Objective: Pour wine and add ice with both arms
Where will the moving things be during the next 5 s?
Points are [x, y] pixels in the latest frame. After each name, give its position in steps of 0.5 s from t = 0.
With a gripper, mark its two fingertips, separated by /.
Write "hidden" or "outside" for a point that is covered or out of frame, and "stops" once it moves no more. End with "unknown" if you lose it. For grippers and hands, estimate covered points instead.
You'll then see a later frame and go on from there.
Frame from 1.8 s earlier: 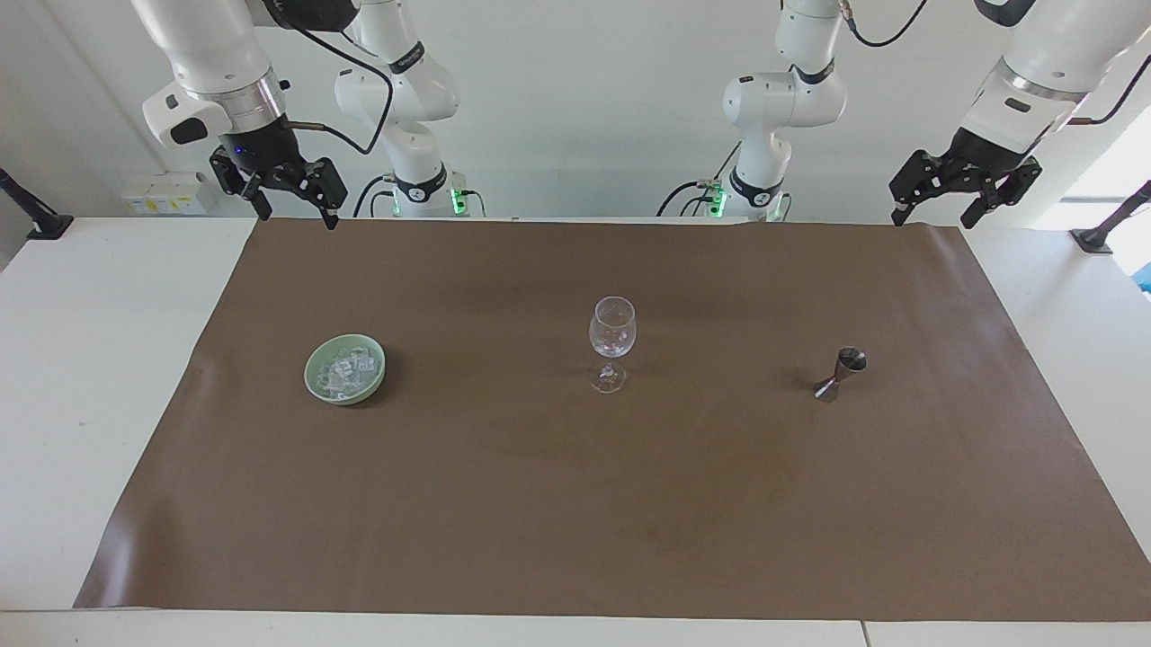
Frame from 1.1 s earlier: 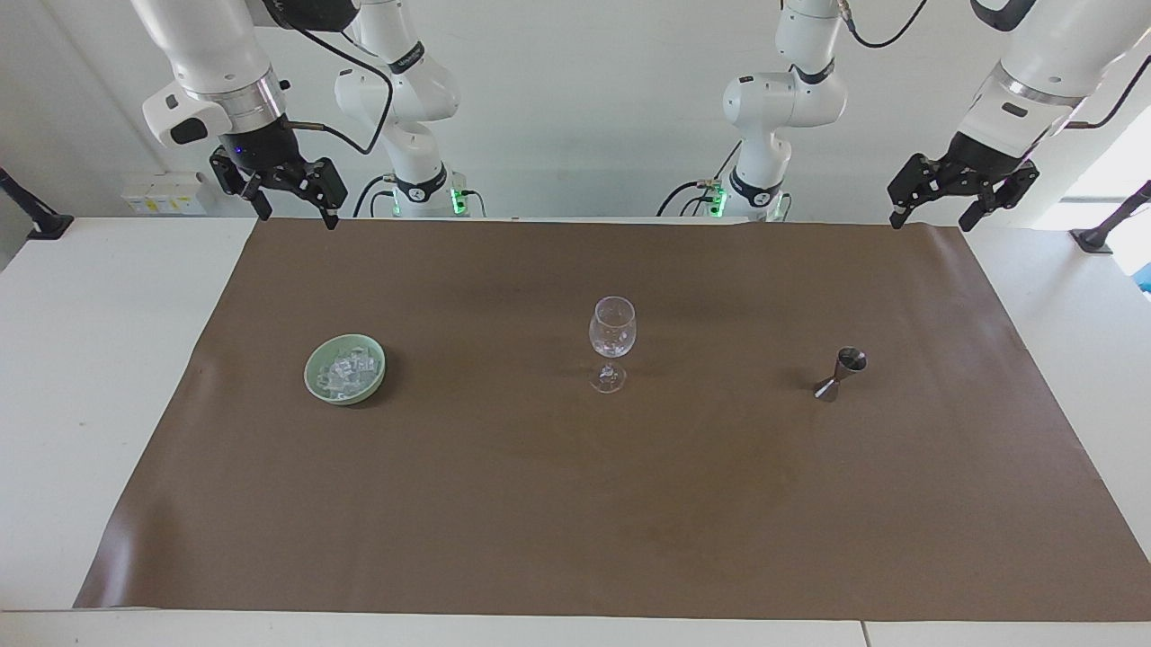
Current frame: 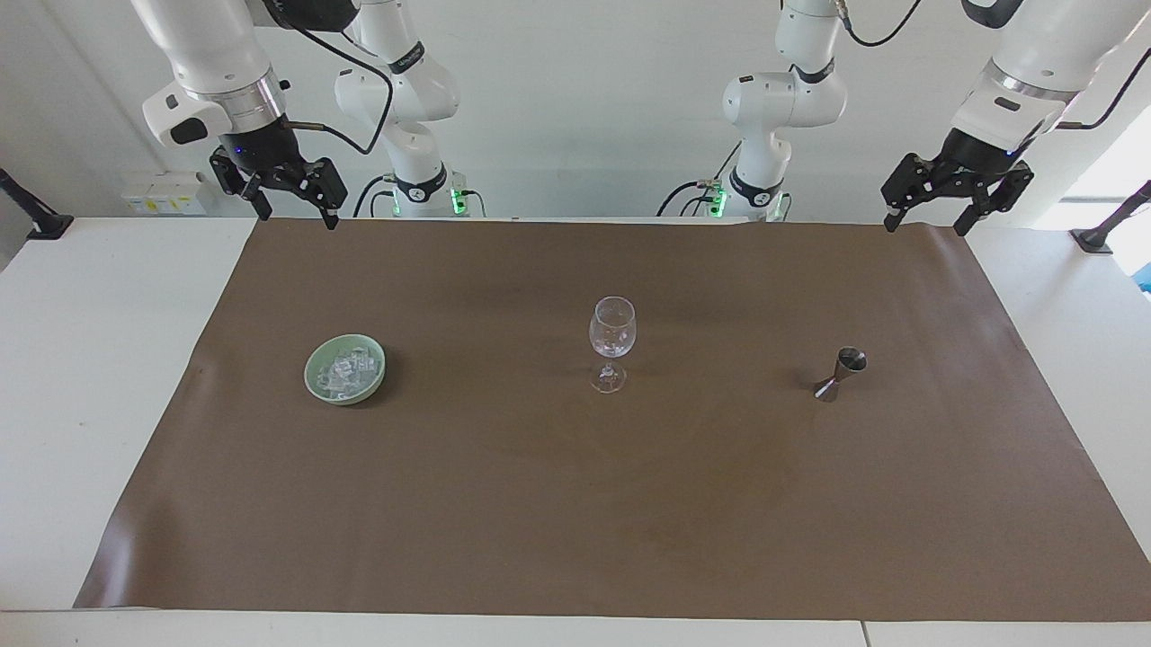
robot's left gripper: [893, 227]/[958, 230] [882, 230]/[946, 234] [861, 230]/[925, 237] [847, 223]/[910, 231] [841, 225]/[904, 233] [839, 224]/[902, 233] [836, 224]/[899, 233] [845, 234]/[905, 242] [884, 267]/[926, 258] [897, 296]/[912, 268] [918, 327]/[912, 288]

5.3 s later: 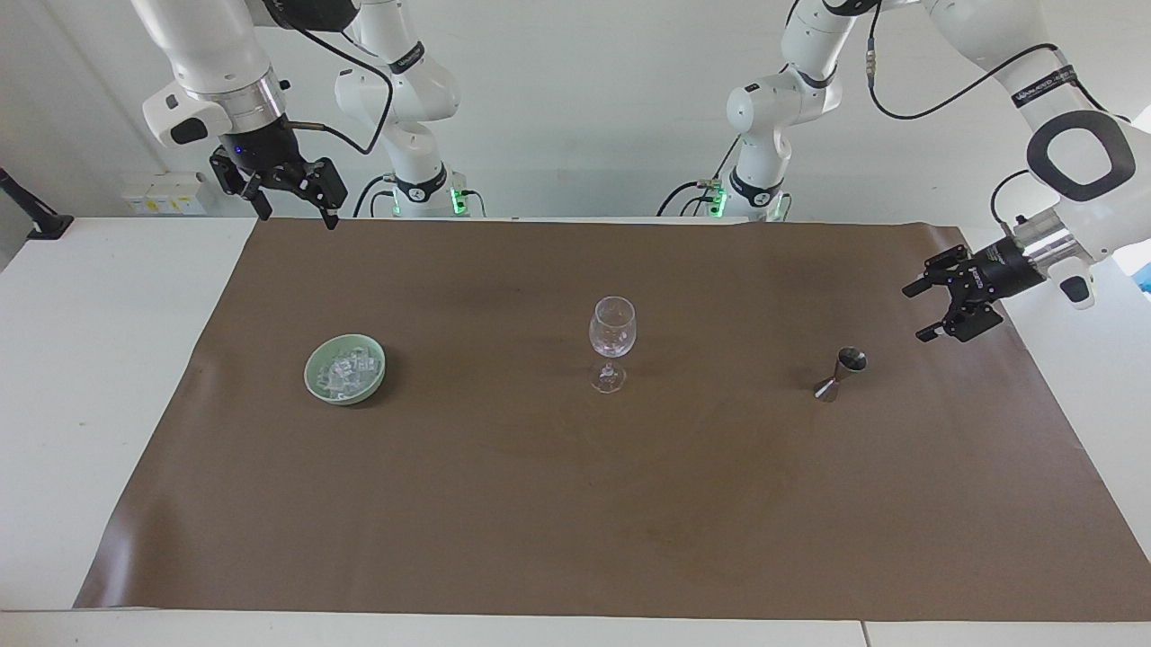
robot's left gripper: [923, 336]/[909, 296] [918, 342]/[898, 301] [894, 355]/[871, 315] [880, 367]/[854, 327] [877, 375]/[849, 335] [858, 389]/[831, 350] [859, 389]/[829, 349] [851, 391]/[822, 351] [840, 379]/[833, 370] [849, 382]/[841, 372] [829, 380]/[822, 370]

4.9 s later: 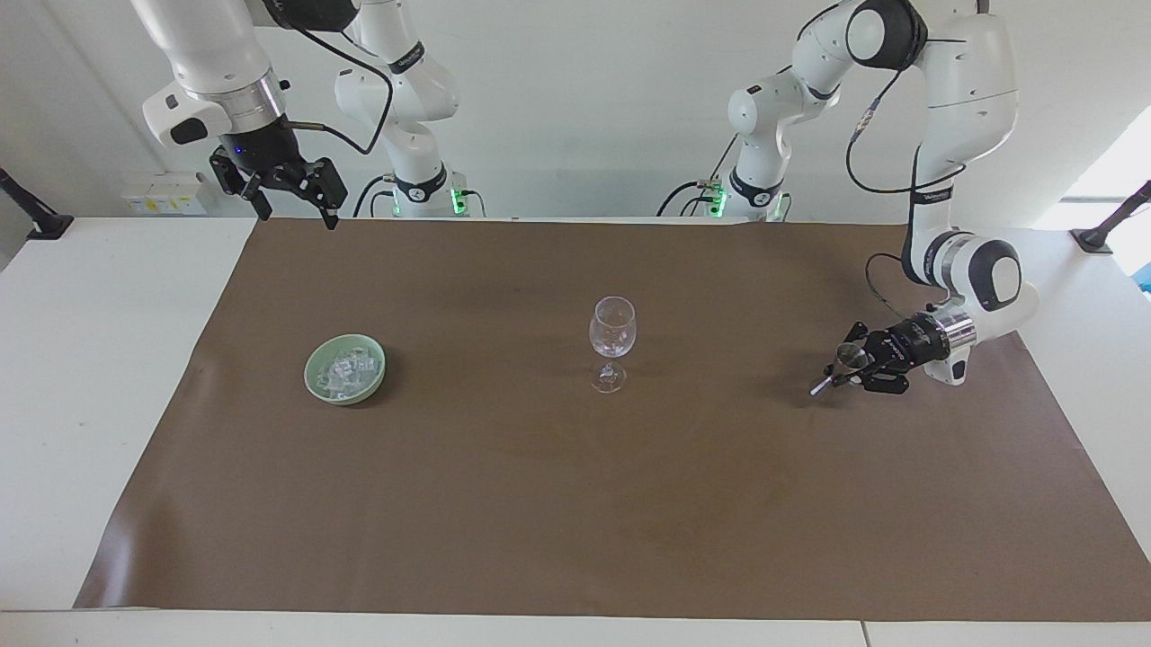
metal jigger: [838, 368] [826, 358] [813, 346] [771, 329] [689, 321] [657, 321] [656, 331] [646, 334] stops
robot's left gripper: [833, 383]/[826, 373] [822, 371]/[815, 359] [799, 355]/[792, 343] [754, 344]/[749, 333] [684, 334]/[682, 325] [651, 331]/[653, 324] [655, 342]/[657, 336] [641, 343]/[645, 339] stops

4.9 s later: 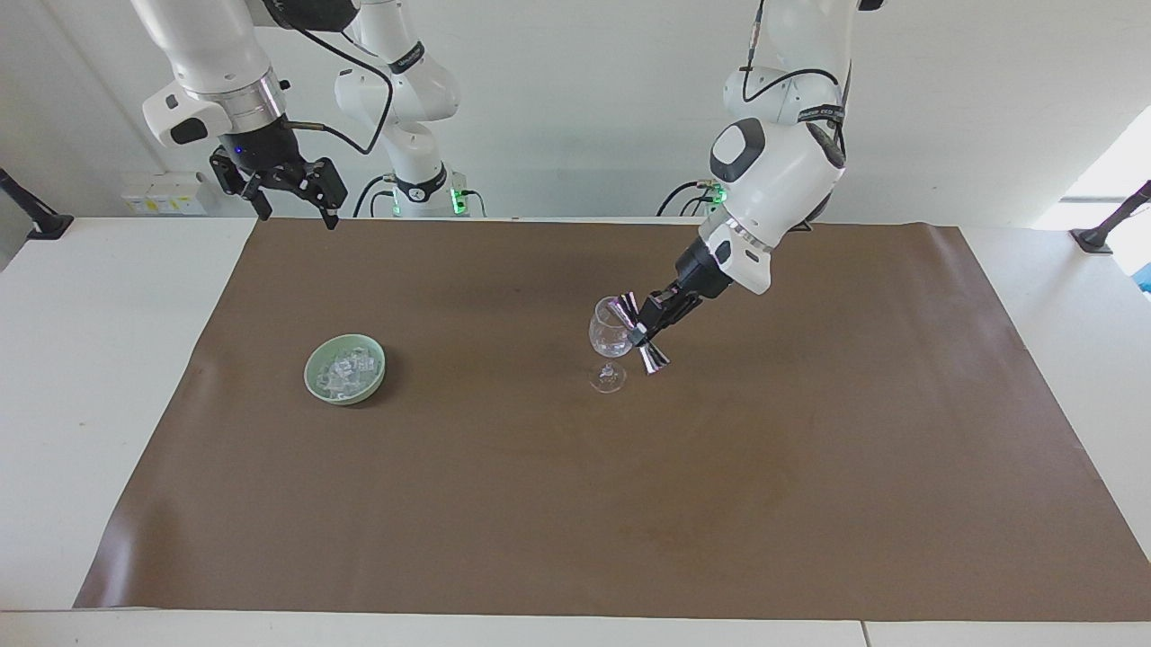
metal jigger: [638, 332] [640, 331] [641, 332] [646, 330] [646, 329] [646, 329] [646, 330] [656, 335] [676, 336] [713, 335] [760, 339]
robot's left gripper: [635, 343]/[641, 341] [637, 341]/[644, 340] [636, 341]/[644, 341] [642, 336]/[651, 337] [641, 334]/[651, 335] [640, 334]/[651, 336] [641, 336]/[651, 337] [644, 338]/[653, 339] [667, 345]/[675, 344] [713, 347]/[715, 342] [763, 354]/[760, 346]

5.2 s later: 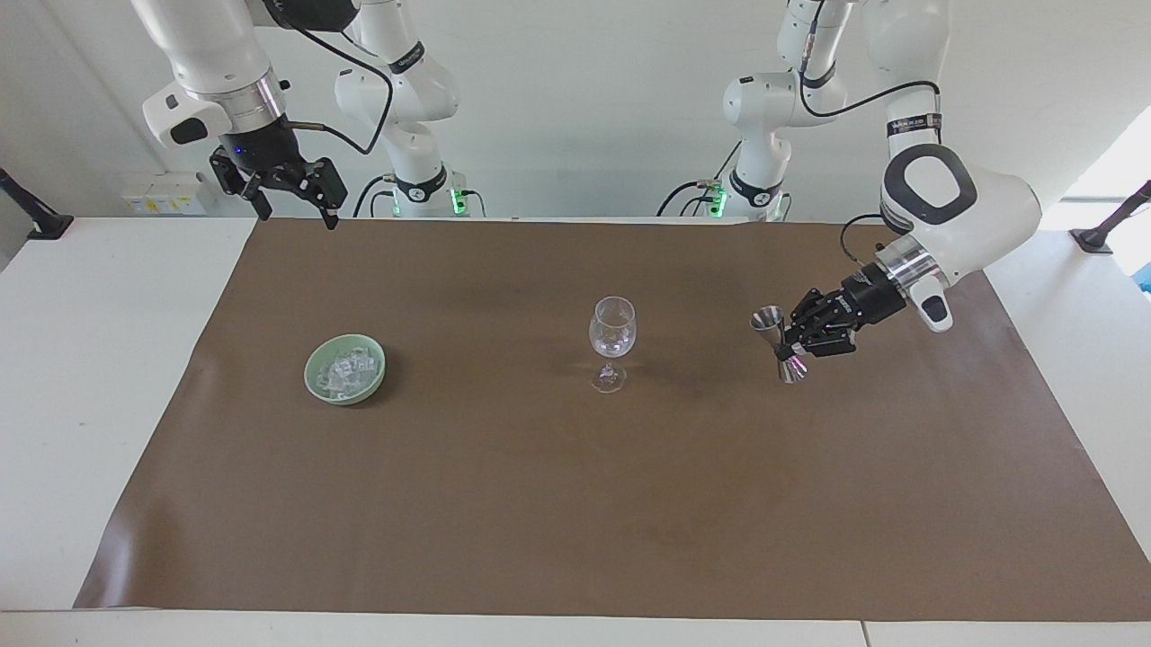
metal jigger: [779, 343] [822, 361] [857, 372] [838, 370] stops
robot's left gripper: [780, 357]/[776, 349] [825, 377]/[818, 368] [862, 387]/[853, 378] [841, 384]/[834, 375] [838, 385]/[830, 377] [847, 393]/[824, 366] [856, 397]/[823, 359] [854, 397]/[823, 360] [853, 389]/[830, 353] [873, 382]/[856, 348] [891, 359]/[886, 330]
robot's right gripper: [269, 215]/[331, 224] [269, 215]/[331, 224] [267, 215]/[329, 224] [271, 212]/[332, 221] [274, 210]/[334, 219] [275, 211]/[335, 220] [276, 211]/[335, 220] [279, 245]/[338, 253] [298, 290]/[357, 285] [304, 332]/[360, 317] [312, 367]/[365, 349]

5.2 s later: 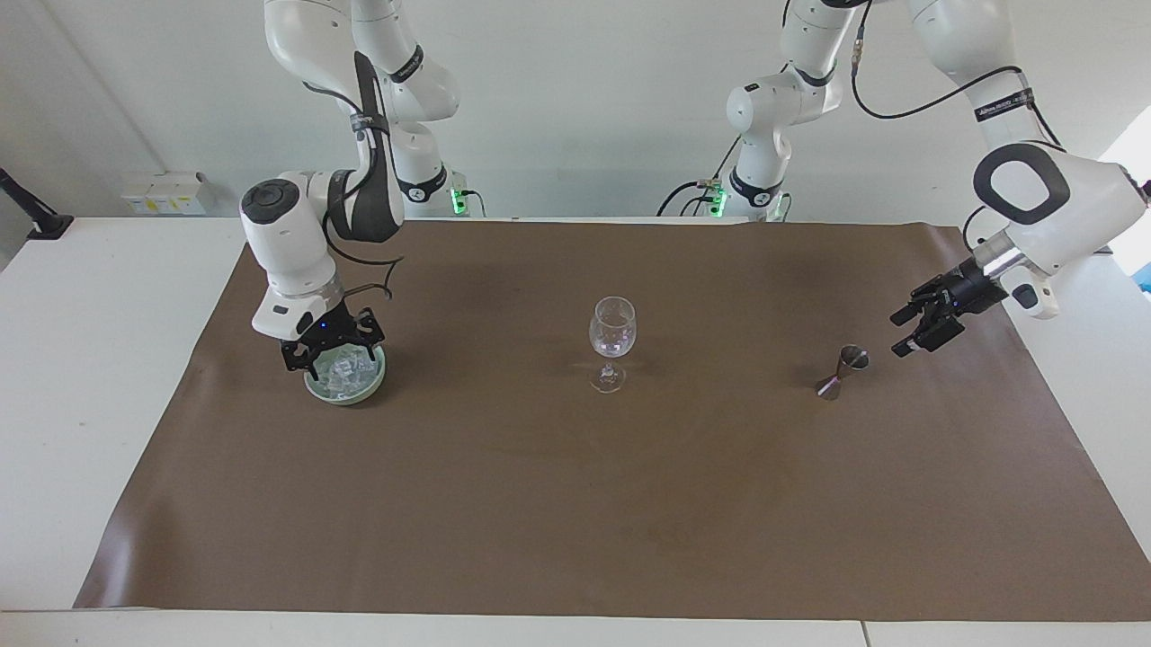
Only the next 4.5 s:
clear ice cube: [342, 367] [342, 367] [342, 367] [342, 367] [342, 367] [342, 367] [340, 365] [332, 346] [362, 328] [452, 316]
robot's left gripper: [899, 352]/[897, 324] [923, 334]/[933, 309] [934, 310]/[959, 290] [956, 263]/[1002, 253] [908, 237]/[965, 237] [882, 225]/[941, 229] [892, 221]/[951, 224] stops
robot's right gripper: [318, 376]/[370, 359] [310, 373]/[360, 354] [314, 372]/[356, 357] [320, 373]/[360, 359] [330, 372]/[354, 363] [334, 371]/[351, 365] [336, 370]/[348, 366] [321, 352]/[334, 348] [345, 329]/[359, 326] [443, 312]/[457, 312]

